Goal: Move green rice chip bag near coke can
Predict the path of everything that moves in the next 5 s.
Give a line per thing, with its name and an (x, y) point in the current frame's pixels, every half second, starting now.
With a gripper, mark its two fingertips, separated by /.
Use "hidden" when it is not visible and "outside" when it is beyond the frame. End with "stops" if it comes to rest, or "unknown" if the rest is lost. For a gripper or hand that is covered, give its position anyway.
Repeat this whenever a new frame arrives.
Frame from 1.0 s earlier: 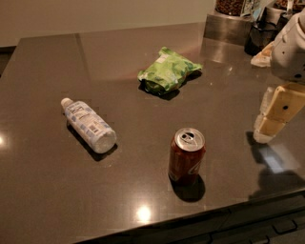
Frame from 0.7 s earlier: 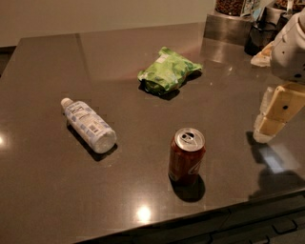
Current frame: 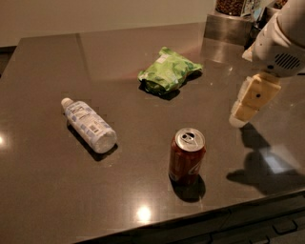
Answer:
green rice chip bag: (169, 71) (169, 71) (169, 71) (169, 71) (169, 71) (169, 71) (167, 70) (167, 72) (173, 75) (185, 87) (194, 97)
robot gripper: (236, 124)/(244, 56) (209, 113)/(221, 54) (184, 105)/(200, 53) (167, 99)/(184, 53) (153, 96)/(173, 54) (155, 94)/(171, 63) (159, 90)/(167, 77) (167, 87)/(172, 76) (178, 89)/(181, 79) (195, 100)/(196, 89) (211, 109)/(209, 97)

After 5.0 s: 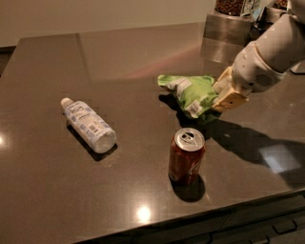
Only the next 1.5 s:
green rice chip bag: (194, 97) (198, 106) (200, 114) (199, 124)
robot gripper: (211, 109)/(209, 97) (221, 118)/(216, 104) (228, 128)/(219, 112) (230, 138)/(218, 121)

